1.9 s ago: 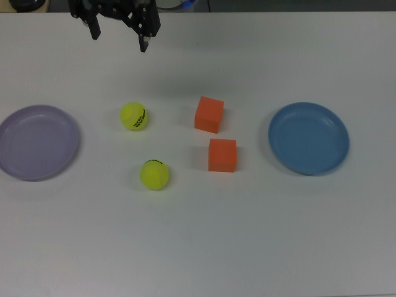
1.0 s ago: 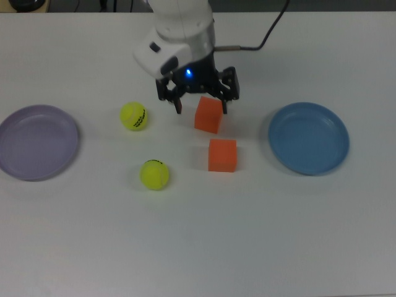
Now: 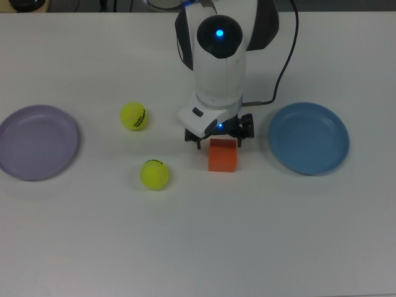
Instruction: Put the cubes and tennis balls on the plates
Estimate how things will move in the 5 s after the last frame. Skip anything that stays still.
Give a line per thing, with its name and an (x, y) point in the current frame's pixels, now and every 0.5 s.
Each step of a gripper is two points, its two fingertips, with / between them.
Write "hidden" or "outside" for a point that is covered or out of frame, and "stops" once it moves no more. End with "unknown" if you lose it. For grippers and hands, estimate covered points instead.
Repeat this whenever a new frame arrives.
orange cube: (223, 155) (222, 155) (238, 153) (289, 134) (313, 124) (306, 129) stops
gripper: (202, 147)/(239, 145) (203, 151)/(239, 149) (217, 152)/(242, 151) (281, 128)/(306, 123) (300, 120)/(324, 115) (284, 108)/(321, 104) (208, 87)/(247, 95) (185, 92)/(220, 101) (187, 100)/(221, 107) (192, 108)/(226, 114) (204, 115)/(227, 118)

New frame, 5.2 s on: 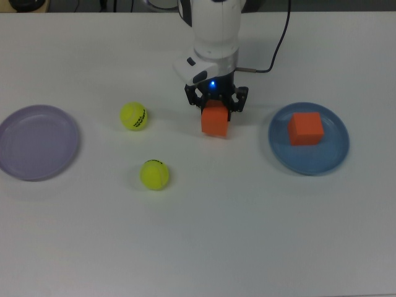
orange cube: (215, 118) (291, 101) (312, 111) (314, 114) stops
yellow tennis ball with black logo: (134, 116) (134, 116) (134, 116) (134, 116) (134, 116) (134, 116) (134, 116) (134, 116) (133, 116) (128, 117) (100, 118)
gripper: (206, 116)/(229, 119) (273, 102)/(301, 100) (298, 111)/(325, 108) (299, 115)/(327, 111) (275, 83)/(317, 83) (177, 81)/(217, 87) (126, 83)/(163, 92) (112, 98)/(146, 107) (113, 105)/(146, 114) (121, 117)/(145, 124) (93, 120)/(116, 127)

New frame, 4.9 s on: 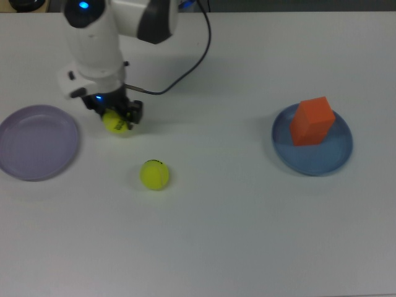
yellow tennis ball with black logo: (116, 119) (40, 112) (34, 124) (38, 126) (38, 127) (38, 127) (38, 127) (38, 127) hidden (38, 127) (38, 127)
yellow tennis ball: (155, 174) (155, 174) (155, 174) (155, 174) (155, 174) (155, 174) (155, 174) (125, 175) (47, 161) (39, 155) (46, 156)
gripper: (108, 121)/(132, 128) (36, 112)/(57, 122) (28, 124)/(49, 135) (28, 128)/(60, 140) (116, 151)/(152, 158) (134, 154)/(169, 160) (140, 170)/(173, 176) (129, 175)/(154, 181) (43, 157)/(65, 168) (32, 149)/(54, 161) (34, 121)/(65, 135)

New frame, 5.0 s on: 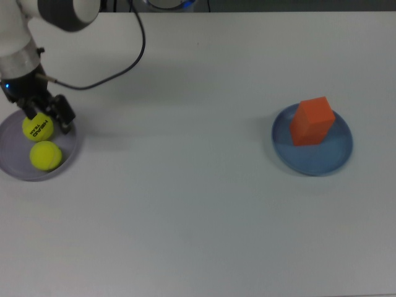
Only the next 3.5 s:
gripper: (34, 121)/(65, 135) (72, 85)/(111, 94) (94, 60)/(137, 67) (95, 60)/(137, 67) (95, 60)/(137, 67) (95, 60)/(138, 67) (96, 61)/(139, 67) (100, 61)/(143, 67)

